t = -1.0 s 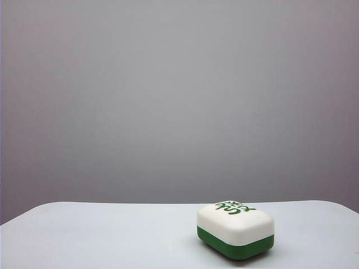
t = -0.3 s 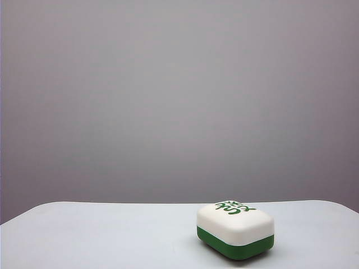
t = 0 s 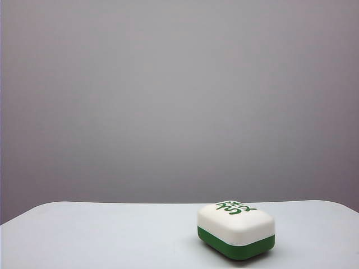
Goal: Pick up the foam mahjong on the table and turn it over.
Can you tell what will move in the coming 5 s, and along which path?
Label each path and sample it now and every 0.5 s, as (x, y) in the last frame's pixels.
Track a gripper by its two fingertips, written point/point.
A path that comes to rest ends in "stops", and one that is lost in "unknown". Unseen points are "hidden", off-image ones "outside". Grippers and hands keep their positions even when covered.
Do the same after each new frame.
green and white foam mahjong tile: (236, 230) (236, 230) (236, 230) (235, 230) (232, 231) (258, 216) (288, 214) (264, 219) (249, 228) (242, 233) (242, 233)
robot's left gripper: outside (7, 51)/(7, 51) (56, 90)/(56, 90) (62, 89)/(62, 89) (74, 80)/(74, 80) (72, 84)/(72, 84) (72, 85)/(72, 85) (72, 86)/(72, 86) (72, 86)/(72, 86) (30, 81)/(30, 81) outside
robot's right gripper: outside outside (299, 139)/(301, 140) (263, 187)/(278, 201) (246, 201)/(264, 217) (255, 213)/(258, 215) (305, 200)/(309, 200) (242, 204)/(253, 203) (212, 185)/(220, 188) (265, 179)/(267, 180) (298, 114)/(301, 115)

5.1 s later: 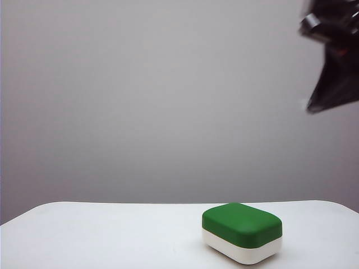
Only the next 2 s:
robot's right gripper: (307, 106)/(309, 107) outside outside outside outside

